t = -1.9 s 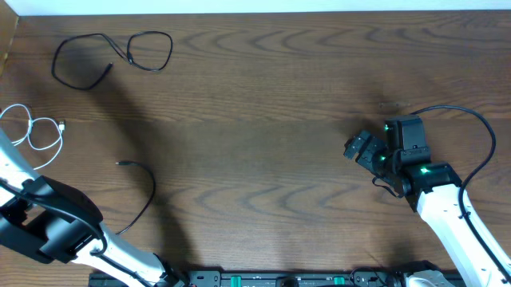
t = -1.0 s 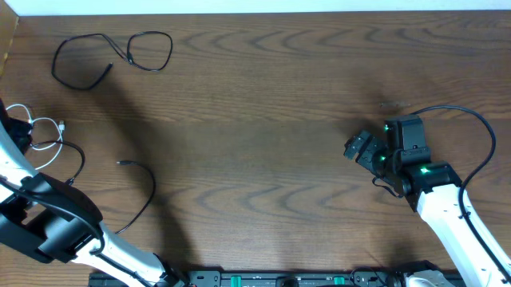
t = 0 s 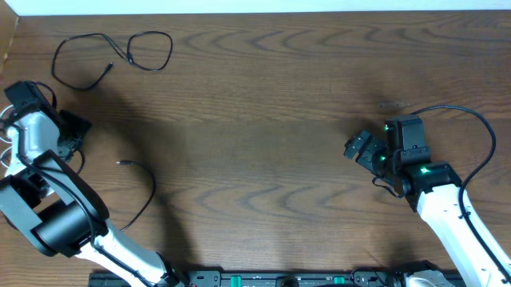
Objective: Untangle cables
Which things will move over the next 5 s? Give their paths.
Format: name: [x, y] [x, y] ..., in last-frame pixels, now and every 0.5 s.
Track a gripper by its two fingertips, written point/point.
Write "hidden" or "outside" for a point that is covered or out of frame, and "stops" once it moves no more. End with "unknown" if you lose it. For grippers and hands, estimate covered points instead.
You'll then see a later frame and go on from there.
thick untied black USB cable: [78, 196] [78, 196] [78, 196] [78, 196] [78, 198] [77, 204] stops
robot's left gripper: [70, 150]/[83, 130] [76, 153]/[86, 138] [78, 155]/[85, 147] [75, 152]/[76, 151] [45, 150]/[45, 149] [56, 170]/[56, 168] [55, 180]/[62, 167] [107, 151]/[114, 138] [128, 181]/[135, 172] [132, 181]/[139, 173] [135, 173]/[136, 172]

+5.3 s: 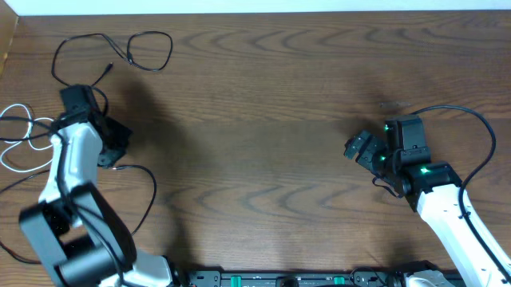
thick untied black USB cable: [77, 208] [77, 208] [77, 208] [76, 208] [70, 202] [60, 201] [53, 207] stops
robot's left gripper: [120, 149]/[121, 148] [107, 168]/[121, 145] [136, 181]/[151, 161] [142, 166]/[143, 165] [132, 146]/[133, 145] [78, 139]/[78, 138] [50, 171]/[50, 170] [41, 190]/[39, 163] [12, 271]/[6, 244] [31, 277]/[26, 252] [36, 277]/[30, 252]

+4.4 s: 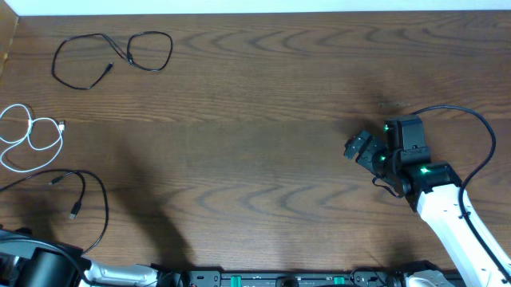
thick untied black USB cable: [54, 207] [54, 205] [54, 203] [54, 201] [57, 196] [61, 187] stops
robot's left gripper: [32, 277]/[26, 252] [32, 277]/[27, 252] [37, 264]/[34, 253] [35, 257]/[34, 256] [32, 249]/[32, 248] [36, 231]/[36, 229] [25, 229]/[24, 211] [21, 146]/[39, 118] [48, 131]/[73, 112] [39, 145]/[62, 129] [44, 143]/[68, 129]

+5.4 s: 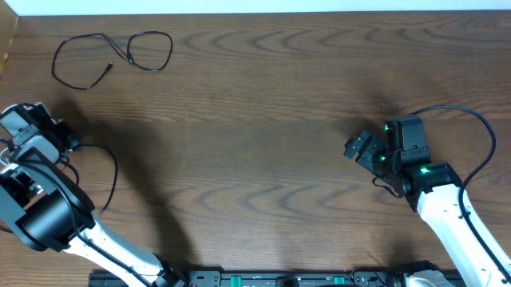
white USB cable: [30, 137] [31, 136] [32, 136] [33, 136] [33, 136] [33, 135] [33, 133] [35, 128] [39, 121] [42, 113] [41, 113]
robot's left gripper: [56, 141]/[68, 135] [64, 123]/[65, 123] [48, 106]/[60, 93] outside/[10, 103] [25, 174]/[36, 142] [27, 167]/[33, 147] [31, 167]/[35, 151] [33, 147]/[33, 145] [36, 145]/[46, 123] [13, 143]/[28, 110] [115, 101]/[136, 73]

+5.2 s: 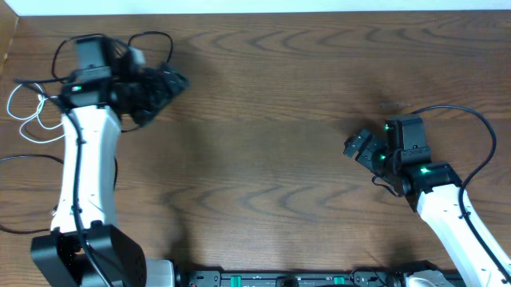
robot's left gripper: [164, 104]/[190, 82] [168, 148]/[211, 141] [159, 170]/[204, 166] stops
robot's right gripper: [348, 141]/[378, 161] [351, 149]/[385, 164] [372, 170]/[410, 181] [375, 171]/[414, 183] stops

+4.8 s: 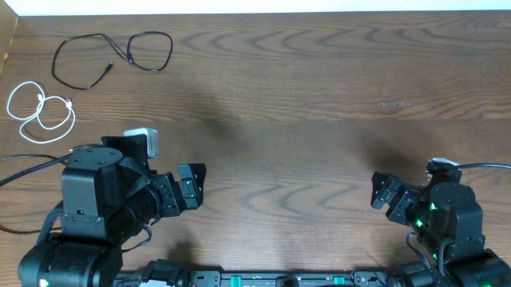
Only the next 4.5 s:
robot's right gripper: [375, 174]/[415, 187] [375, 174]/[415, 187] [375, 174]/[415, 187] [375, 174]/[415, 187] [375, 174]/[415, 187] [375, 174]/[415, 187] [379, 175]/[422, 184] [382, 165]/[426, 166] [387, 158]/[432, 159] [381, 160]/[427, 158]

